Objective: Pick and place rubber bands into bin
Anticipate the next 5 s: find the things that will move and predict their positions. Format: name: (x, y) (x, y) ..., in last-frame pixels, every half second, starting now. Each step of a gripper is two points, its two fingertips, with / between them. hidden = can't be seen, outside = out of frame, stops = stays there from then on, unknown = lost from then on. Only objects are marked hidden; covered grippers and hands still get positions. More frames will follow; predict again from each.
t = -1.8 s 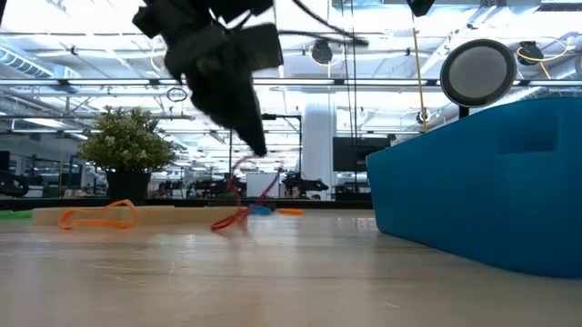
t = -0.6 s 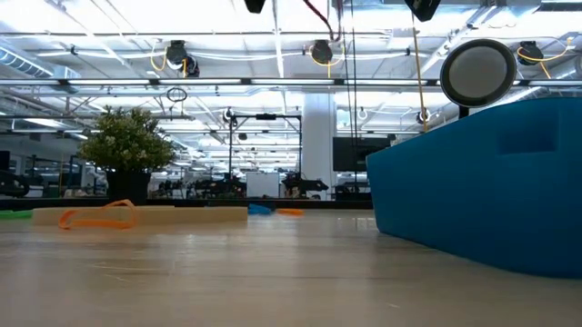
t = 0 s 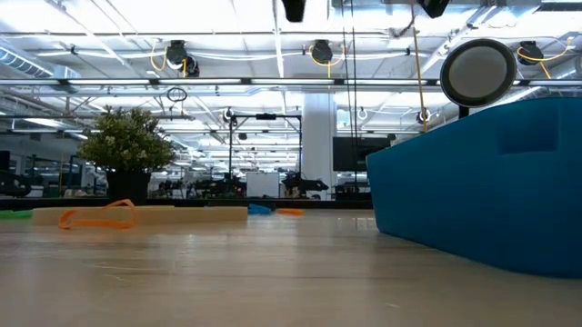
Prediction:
thin red rubber band: (404, 15) (431, 41) (468, 98) hidden hidden hidden hidden hidden hidden hidden hidden
robot's left gripper: outside outside (477, 55)/(479, 51) (469, 73)/(471, 70) (469, 66)/(483, 38) outside outside (223, 49)/(220, 27) (237, 147)/(239, 144) (230, 194)/(231, 202) (225, 212)/(227, 218)
robot's right gripper: outside outside outside/(398, 2) outside outside outside outside outside/(382, 2) outside stops

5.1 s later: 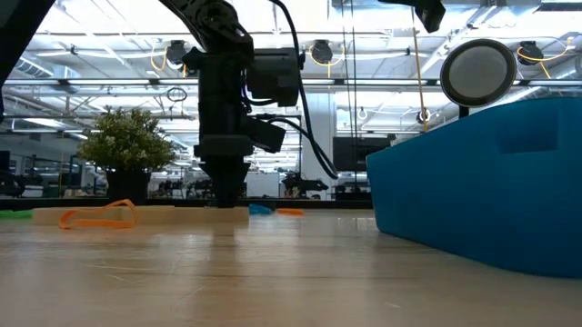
wide tan rubber band: (191, 214) (194, 214) (198, 209) (271, 108) (274, 45) (294, 2) (289, 5) (281, 9) (282, 7) (284, 5) (288, 6)
robot's left gripper: (225, 212)/(227, 218) (229, 215)/(230, 216) (235, 199)/(235, 199) (268, 67)/(268, 66) outside outside stops

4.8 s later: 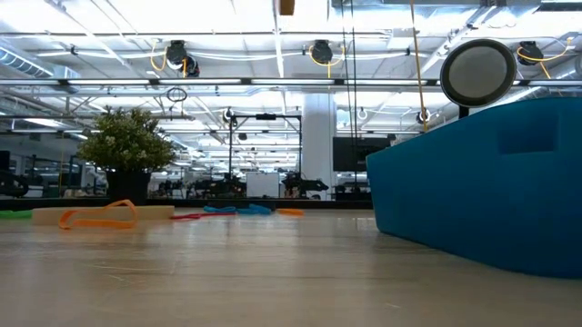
wide tan rubber band: (286, 5) (290, 8) (286, 9) (283, 8) (285, 7) (295, 7) (334, 13) (431, 40) (485, 92) hidden hidden
robot's right gripper: outside outside outside outside outside outside outside outside (494, 74)/(494, 75) (526, 144)/(526, 144) (523, 122)/(511, 142)

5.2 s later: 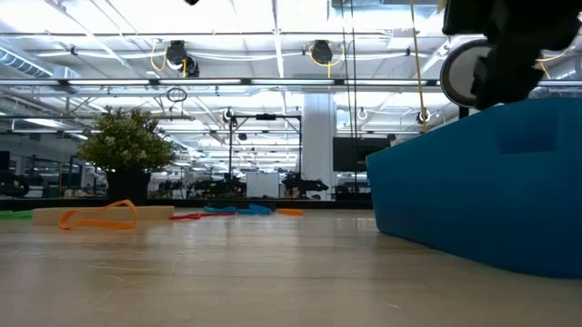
thin orange rubber band: (97, 215) (97, 215) (97, 215) (97, 215) (97, 215) (96, 216) (116, 189) (170, 120) (224, 52) hidden hidden
robot's left gripper: outside (179, 67)/(165, 57) (147, 141)/(129, 139) (126, 194)/(106, 195) (141, 199)/(122, 199) (132, 219)/(113, 223) (108, 223)/(107, 224) (108, 208)/(107, 208) (220, 77)/(219, 76) outside outside
robot's right gripper: (491, 82)/(481, 109) (427, 11)/(421, 41) (401, 14)/(398, 40) (391, 25)/(390, 49) (389, 27)/(389, 51) (390, 28)/(389, 51) (390, 28)/(389, 51) (389, 26)/(388, 49) (379, 0)/(377, 26) outside outside

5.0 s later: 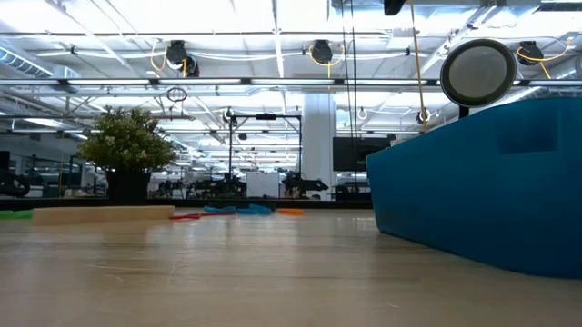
robot's right gripper: outside outside outside outside outside outside outside outside (437, 81)/(437, 81) (535, 165)/(535, 166) (555, 169)/(546, 176)

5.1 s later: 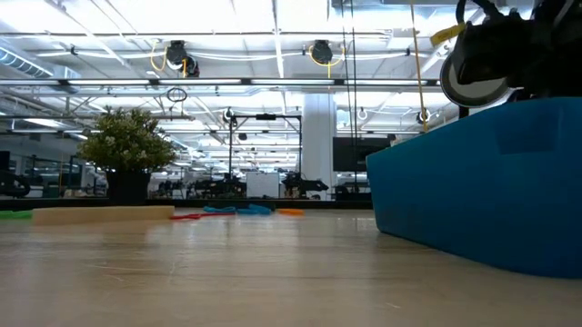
wide tan rubber band: (103, 215) (103, 215) (103, 215) (103, 215) (103, 215) (103, 215) (103, 215) (104, 214) (108, 205) (249, 104) (271, 21)
robot's left gripper: outside outside (147, 62)/(152, 52) (100, 156)/(111, 152) (93, 194)/(109, 191) (81, 214)/(99, 212) (85, 217)/(94, 216) (92, 216)/(93, 216) (109, 196)/(109, 195) (241, 53)/(241, 52) outside
robot's right gripper: (553, 167)/(540, 177) (470, 124)/(460, 139) outside/(354, 3) outside/(343, 9) outside/(343, 9) (336, 3)/(339, 18) (336, 4)/(339, 19) (336, 4)/(339, 19) outside/(338, 15) outside outside

